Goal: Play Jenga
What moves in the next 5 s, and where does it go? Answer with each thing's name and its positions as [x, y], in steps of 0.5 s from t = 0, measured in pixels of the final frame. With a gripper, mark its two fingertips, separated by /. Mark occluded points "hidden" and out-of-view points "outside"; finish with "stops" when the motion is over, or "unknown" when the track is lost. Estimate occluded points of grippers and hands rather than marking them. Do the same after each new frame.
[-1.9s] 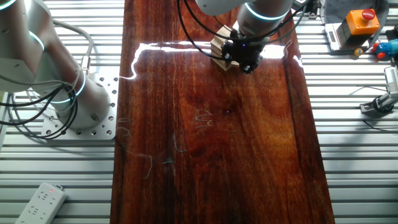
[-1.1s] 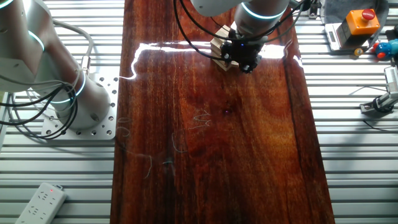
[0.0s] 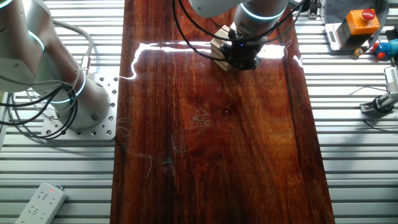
wooden Jenga block: [228, 53] [229, 53] [230, 54] [231, 54] [232, 54] [233, 55] [234, 56] [235, 56] [236, 56] [238, 57] [240, 57]
gripper: [234, 69]/[234, 69] [233, 69]/[236, 71] [233, 69]/[239, 71] [236, 68]/[241, 71] [240, 68]/[241, 69] [242, 69]/[242, 69] [240, 69]/[245, 72] [240, 69]/[245, 73] [241, 69]/[246, 72] [240, 67]/[251, 73] [243, 68]/[254, 74]

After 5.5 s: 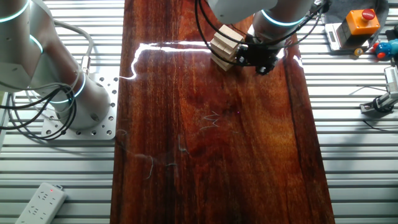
gripper: [244, 68]/[255, 74] [244, 69]/[257, 71] [246, 67]/[265, 64] [250, 66]/[267, 61] [254, 65]/[265, 62] [254, 65]/[265, 62] [253, 65]/[264, 62] [253, 65]/[264, 61] stops

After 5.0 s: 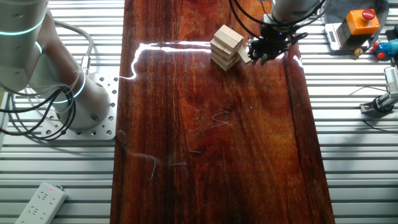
gripper: [255, 63]/[261, 63] [255, 63]/[261, 63] [251, 64]/[266, 62] [248, 65]/[269, 59] stops

